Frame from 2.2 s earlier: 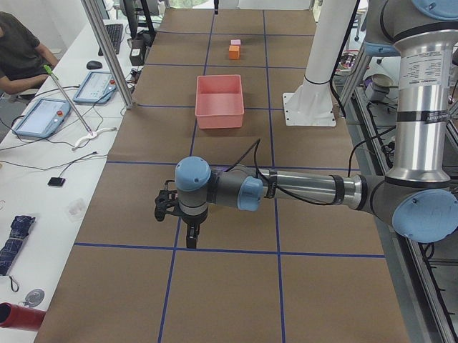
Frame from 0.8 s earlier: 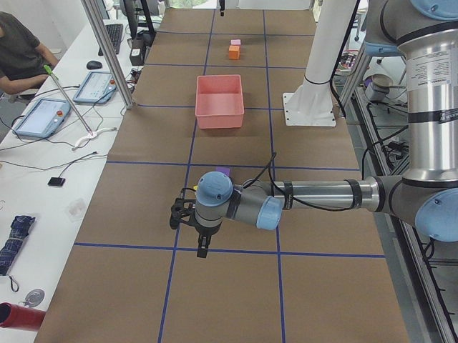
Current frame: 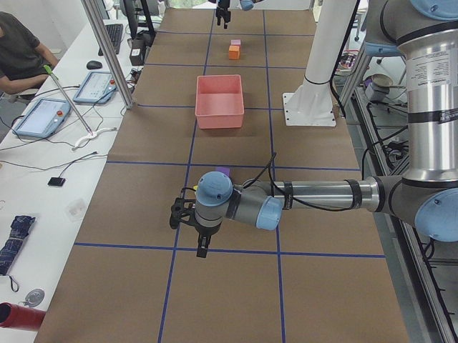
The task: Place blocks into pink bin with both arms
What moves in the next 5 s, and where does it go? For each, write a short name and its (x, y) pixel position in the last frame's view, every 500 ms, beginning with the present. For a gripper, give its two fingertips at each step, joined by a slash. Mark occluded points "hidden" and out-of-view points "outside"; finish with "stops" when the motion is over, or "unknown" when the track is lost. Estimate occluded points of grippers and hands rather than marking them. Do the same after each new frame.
orange block: (234, 52) (234, 52) (234, 52) (234, 52) (232, 52) (227, 53) (222, 53) (220, 62) (217, 72) (219, 81) (222, 90)
robot's left gripper: (201, 252)/(207, 226) (201, 252)/(207, 226) (202, 252)/(207, 227) (202, 252)/(207, 227) (202, 253)/(207, 228) (202, 254)/(207, 228) (198, 247)/(204, 222) (195, 216)/(200, 194) (203, 192)/(205, 172) (211, 188)/(212, 169) (215, 186)/(217, 167)
robot's right gripper: (224, 29)/(218, 26) (231, 42)/(221, 38) (236, 48)/(225, 44) (239, 51)/(228, 48) (241, 53)/(229, 51) (238, 55)/(230, 53) (224, 55)/(218, 52) (212, 59)/(209, 56) (214, 73)/(212, 70) (222, 87)/(220, 82) (223, 90)/(221, 85)

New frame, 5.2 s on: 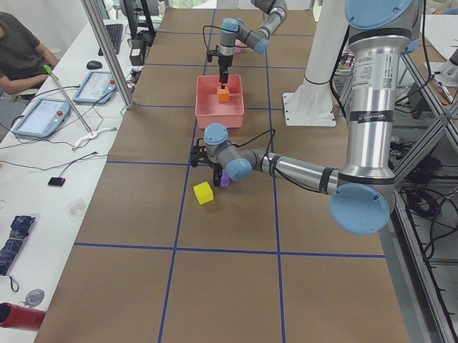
purple block: (222, 177) (222, 177) (222, 177) (221, 171) (219, 145) (222, 111) (223, 97) (223, 101) (223, 106) stops
robot's left gripper: (218, 184)/(220, 167) (223, 185)/(226, 168) (223, 183)/(226, 167) (223, 182)/(225, 171) (219, 151)/(220, 141) (224, 106)/(222, 97) (226, 99)/(224, 92) (224, 106)/(222, 96) (224, 101)/(221, 89) (222, 99)/(219, 87) (203, 95)/(202, 82)
robot's right gripper: (223, 90)/(221, 84) (220, 87)/(218, 79) (217, 76)/(216, 70) (216, 68)/(214, 62) (216, 55)/(214, 49) (220, 41)/(219, 34) (227, 37)/(227, 30) (230, 41)/(232, 34) (232, 43)/(234, 36) (235, 48)/(236, 40) (237, 49)/(237, 42)

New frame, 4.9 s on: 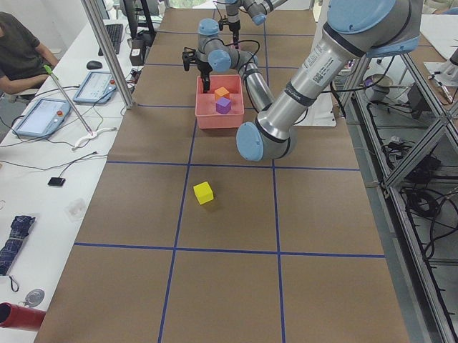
pink block: (235, 46) (232, 46) (224, 46) (215, 48) (218, 61) (219, 73) (214, 85) (209, 96) (206, 101) stops
yellow block: (203, 193) (203, 193) (203, 193) (203, 193) (203, 193) (203, 193) (203, 193) (203, 193) (203, 190) (207, 169) (216, 133)
robot's left gripper: (205, 94)/(204, 80) (187, 128)/(190, 113) (174, 171)/(181, 155) (175, 197)/(184, 181) (192, 202)/(194, 183) (198, 199)/(193, 182) (201, 198)/(195, 181) (205, 198)/(199, 182) (205, 197)/(201, 184) (203, 172)/(199, 163) (210, 116)/(206, 109)
robot's right gripper: (236, 49)/(237, 42) (236, 49)/(236, 44) (225, 48)/(225, 44) (217, 52)/(218, 48) (223, 69)/(224, 65) (221, 77)/(222, 72) (219, 85)/(220, 80) (219, 86)/(220, 78) (216, 65)/(218, 58) (223, 45)/(223, 39) (225, 37)/(224, 29)

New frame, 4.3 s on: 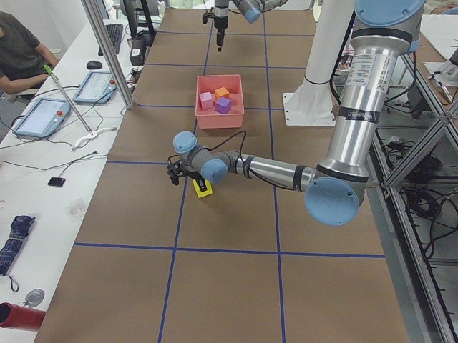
yellow block: (203, 186) (211, 150) (220, 114) (226, 100) (230, 106) (233, 112) stops
robot's left gripper: (204, 190)/(201, 180) (203, 144)/(199, 136) (220, 101)/(216, 95) (231, 102)/(227, 96) (232, 107)/(227, 95) (231, 129)/(232, 115) (207, 165)/(212, 148) (191, 193)/(198, 174) (184, 218)/(192, 197) stops
robot's right gripper: (219, 53)/(221, 47) (224, 39)/(224, 32) (225, 36)/(225, 29) (226, 37)/(225, 29) (226, 37)/(225, 30) (221, 30)/(221, 23) (217, 23)/(217, 16) (218, 14)/(218, 8) (221, 12)/(221, 6) stops

